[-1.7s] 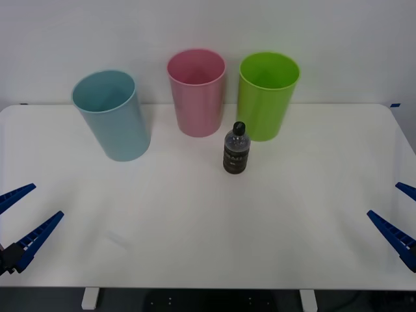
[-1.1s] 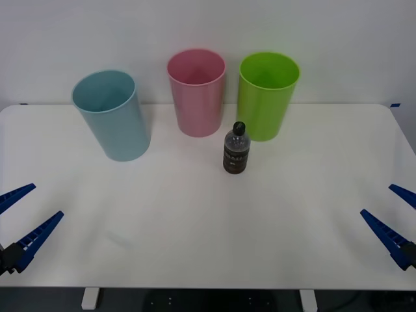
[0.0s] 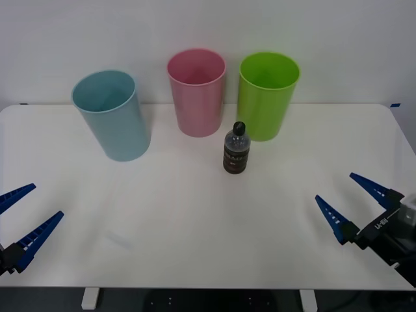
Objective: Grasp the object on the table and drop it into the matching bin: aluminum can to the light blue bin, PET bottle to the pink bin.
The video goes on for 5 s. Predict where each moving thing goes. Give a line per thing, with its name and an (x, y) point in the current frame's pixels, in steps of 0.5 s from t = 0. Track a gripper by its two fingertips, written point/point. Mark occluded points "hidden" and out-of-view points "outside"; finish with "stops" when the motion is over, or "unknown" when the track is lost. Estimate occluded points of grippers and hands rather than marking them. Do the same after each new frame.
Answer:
PET bottle with black cap and label: (237, 149) (237, 149) (237, 149) (237, 149) (237, 149) (237, 149) (237, 149) (236, 149) (236, 150) (239, 145) (250, 130)
robot's right gripper: (320, 196)/(351, 176) (306, 188)/(336, 169) (287, 180)/(316, 161) (269, 174)/(297, 156) (251, 170)/(278, 152) (232, 165)/(259, 147) (219, 158)/(245, 141) (218, 156)/(243, 140) (227, 151)/(233, 147) (229, 146)/(234, 142) (239, 130)/(245, 127)

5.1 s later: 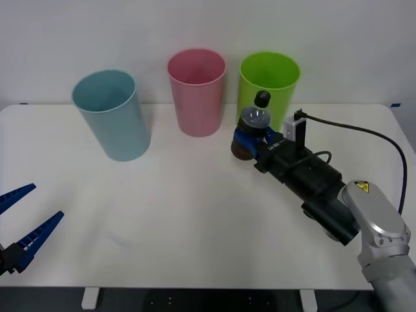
PET bottle with black cap and label: (251, 127) (260, 90) (239, 43) (226, 33) (214, 24) (201, 15) (198, 22) (195, 72) (193, 103) stops
robot's right gripper: (241, 126)/(247, 123) (247, 89)/(253, 87) (224, 41)/(231, 40) (209, 8)/(216, 8) (198, 9)/(206, 8) (190, 16)/(198, 14) (181, 17)/(202, 13) (173, 19)/(210, 11) (175, 17)/(212, 10) (196, 33)/(232, 22) (226, 65)/(260, 49)

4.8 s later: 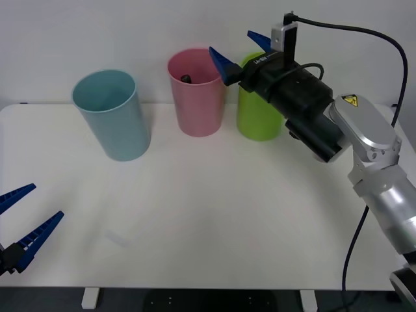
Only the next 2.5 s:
robot's right gripper: (213, 50)/(248, 35) (244, 87)/(276, 67) (277, 127)/(307, 99) (305, 160)/(331, 128) (326, 191)/(349, 156) (332, 214)/(354, 178)

